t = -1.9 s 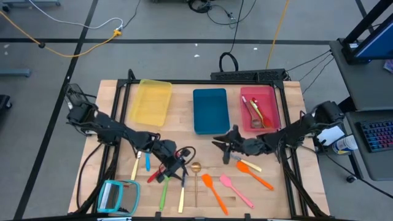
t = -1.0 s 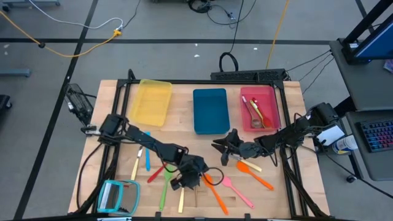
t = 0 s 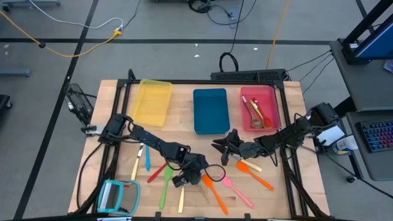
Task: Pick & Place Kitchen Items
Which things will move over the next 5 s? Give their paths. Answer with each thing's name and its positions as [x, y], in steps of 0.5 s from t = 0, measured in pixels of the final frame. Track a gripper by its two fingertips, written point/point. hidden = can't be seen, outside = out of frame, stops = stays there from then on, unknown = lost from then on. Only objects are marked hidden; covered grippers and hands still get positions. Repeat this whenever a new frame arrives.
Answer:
gold metal spoon: [196, 184] [197, 178] [198, 172] [204, 154] [208, 147] [210, 144] [210, 144] [210, 143] [214, 140] [228, 129] [247, 112]
orange silicone spatula: [214, 192] [214, 192] [214, 192] [221, 189] stops
robot's left gripper: [196, 181]/[195, 181] [195, 177]/[195, 178] [198, 172]/[197, 173] [206, 156]/[206, 156] [214, 144]/[214, 144] [215, 141]/[215, 141] [215, 141]/[215, 142] [215, 139]/[213, 143] [207, 134]/[207, 137] [193, 133]/[192, 136] [189, 130]/[189, 133]
robot's right gripper: [212, 144]/[213, 141] [212, 151]/[214, 148] [212, 153]/[213, 150] [214, 152]/[217, 145] [213, 149]/[215, 143] [213, 146]/[215, 142] [215, 145]/[215, 144] [215, 145]/[216, 144] [215, 141]/[215, 141] [224, 131]/[225, 131] [249, 113]/[249, 113]

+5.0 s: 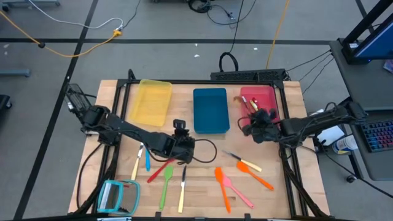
gold metal spoon: [247, 112] [257, 117] [257, 116] [257, 116] [257, 115] [257, 115] [257, 114] [258, 112] stops
robot's left gripper: [189, 130]/[189, 133] [190, 131]/[190, 135] [190, 128]/[190, 132] [191, 133]/[191, 136] [195, 134]/[195, 138] [197, 134]/[197, 138] [197, 134]/[197, 138] [197, 134]/[197, 138] [197, 134]/[197, 137] [201, 137]/[200, 141] [201, 138]/[200, 141]
robot's right gripper: [249, 113]/[249, 113] [256, 116]/[258, 116] [254, 117]/[257, 115] [240, 110]/[246, 106] [229, 131]/[231, 125] [244, 122]/[249, 118] [257, 117]/[263, 115] [264, 110]/[270, 108] [255, 109]/[261, 107] [262, 117]/[268, 115] [250, 116]/[255, 113]

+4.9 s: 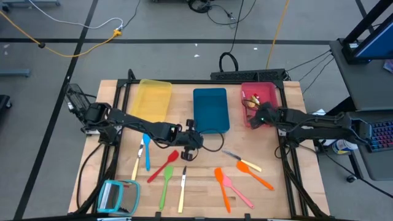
cream-handled knife: [243, 161] [243, 161] [243, 161] [243, 161] [242, 162] [241, 162] [229, 148] [219, 125] [215, 103] [211, 106] [212, 109]
robot's left gripper: [201, 138]/[200, 141] [201, 138]/[200, 141] [201, 138]/[200, 141] [202, 138]/[202, 141] [203, 138]/[202, 142] [201, 138]/[201, 142] [196, 138]/[196, 142] [184, 133]/[184, 136] [173, 131]/[175, 135] [165, 134]/[167, 137] [164, 140]/[166, 143]
robot's right gripper: [257, 115]/[262, 113] [230, 121]/[232, 116] [227, 150]/[228, 144] [247, 166]/[249, 161] [254, 167]/[256, 162] [250, 165]/[251, 163] [234, 158]/[234, 155] [226, 127]/[227, 126] [215, 113]/[217, 112] [215, 116]/[217, 115] [218, 117]/[220, 115]

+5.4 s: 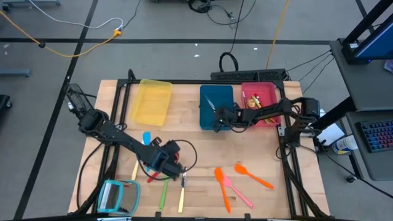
robot's left gripper: [171, 150]/[173, 153] [188, 171]/[190, 174] [182, 183]/[185, 184] [178, 188]/[181, 189] [182, 192]/[185, 193] [199, 191]/[201, 192] [204, 184]/[206, 186] [207, 177]/[209, 180] [203, 172]/[204, 175] [192, 185]/[194, 188] [183, 194]/[186, 197]
robot's right gripper: [217, 116]/[220, 113] [204, 108]/[207, 103] [201, 112]/[204, 106] [201, 114]/[204, 108] [204, 118]/[206, 112] [206, 123]/[208, 118] [206, 132]/[208, 126] [206, 135]/[207, 129] stops

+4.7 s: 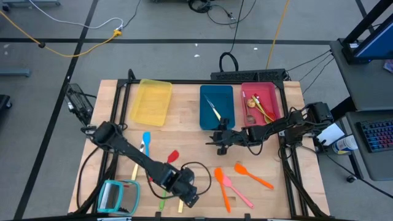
cream-handled knife: [182, 190] [182, 190] [182, 190] [184, 191] [184, 186] [184, 180] [185, 167] [198, 138] [218, 112] [213, 110] [211, 111]
robot's left gripper: [186, 192]/[189, 195] [182, 193]/[185, 196] [181, 190]/[184, 193] [181, 190]/[183, 192] [182, 181]/[184, 184] [182, 174]/[184, 177] [186, 167]/[187, 168] [203, 130]/[204, 131] [218, 106]/[219, 107] [212, 109]/[213, 110] [210, 108]/[211, 109]
robot's right gripper: [209, 135]/[210, 129] [208, 135]/[209, 129] [208, 135]/[209, 129] [208, 135]/[208, 129] [209, 136]/[209, 130] [220, 142]/[221, 136] [227, 142]/[228, 137] stops

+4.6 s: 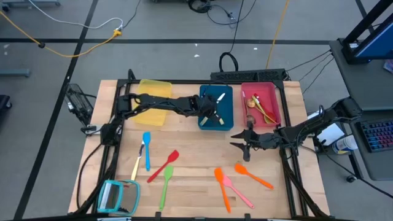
robot's left gripper: [212, 109]/[213, 110] [210, 109]/[211, 110] [209, 109]/[212, 112] [207, 112]/[209, 115] [183, 135]/[186, 138] [156, 152]/[159, 156] [135, 165]/[137, 168] [136, 163]/[139, 165] [132, 165]/[135, 166] [135, 163]/[138, 164] [135, 163]/[138, 164]
robot's right gripper: [230, 142]/[231, 137] [230, 142]/[231, 136] [229, 140]/[230, 132] [228, 131]/[231, 123] [228, 128]/[231, 120] [228, 128]/[231, 120] [228, 134]/[229, 126] stops

